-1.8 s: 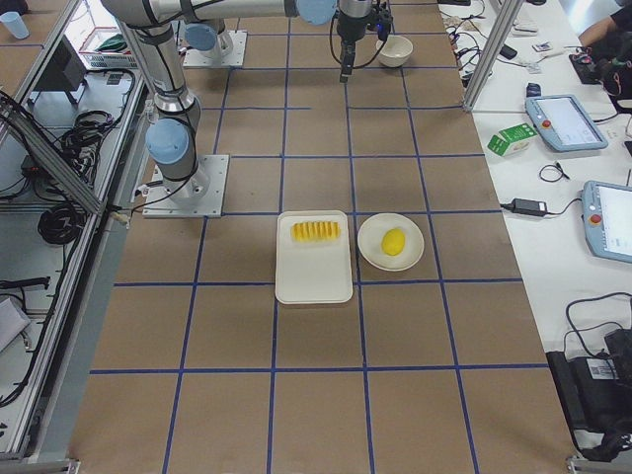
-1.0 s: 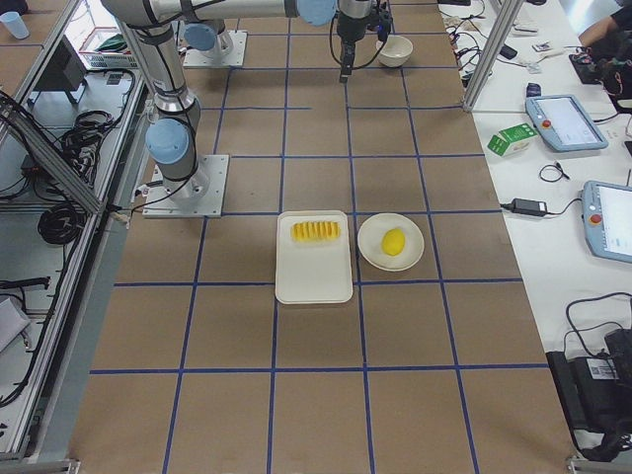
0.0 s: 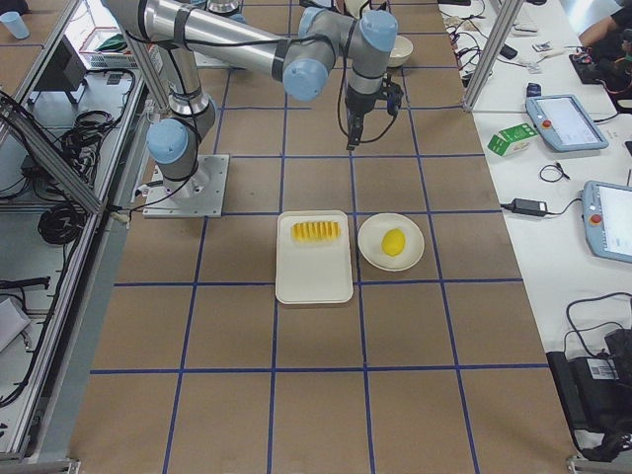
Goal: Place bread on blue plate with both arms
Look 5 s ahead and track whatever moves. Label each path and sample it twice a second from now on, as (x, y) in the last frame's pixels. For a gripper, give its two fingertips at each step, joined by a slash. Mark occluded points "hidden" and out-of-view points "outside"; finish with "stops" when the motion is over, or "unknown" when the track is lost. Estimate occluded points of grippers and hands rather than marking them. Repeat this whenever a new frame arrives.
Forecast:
yellow ridged bread: (315, 231) (315, 231) (315, 231) (315, 231) (315, 231) (319, 222) (326, 208) (334, 193) (338, 166) (341, 136) (344, 116)
black robot gripper: (351, 151)/(351, 143) (341, 190)/(341, 182) (333, 228)/(333, 219) (330, 234)/(330, 223) (328, 239)/(328, 227) (331, 232)/(331, 220) (338, 215)/(339, 205) (345, 197)/(346, 190) (349, 170)/(350, 163) (352, 141)/(352, 134) (354, 121)/(354, 114)

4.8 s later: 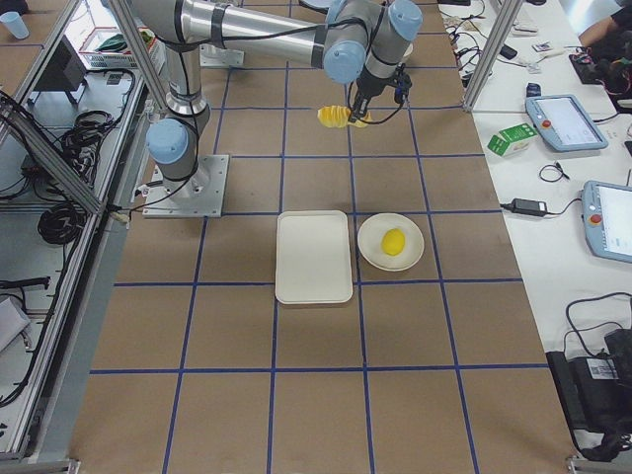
yellow ridged bread: (344, 117) (345, 116) (346, 115) (347, 107) (348, 99) (348, 97) (346, 99) stops
blue plate: hidden hidden (350, 76) (349, 88) (347, 100) stops
black robot gripper: (354, 121)/(354, 115) (354, 121)/(354, 114) (355, 120)/(355, 113) (356, 111)/(356, 105) (357, 102)/(357, 96) (356, 100)/(356, 94) (355, 103)/(355, 96) (353, 106)/(353, 98) (355, 104)/(355, 97) stops

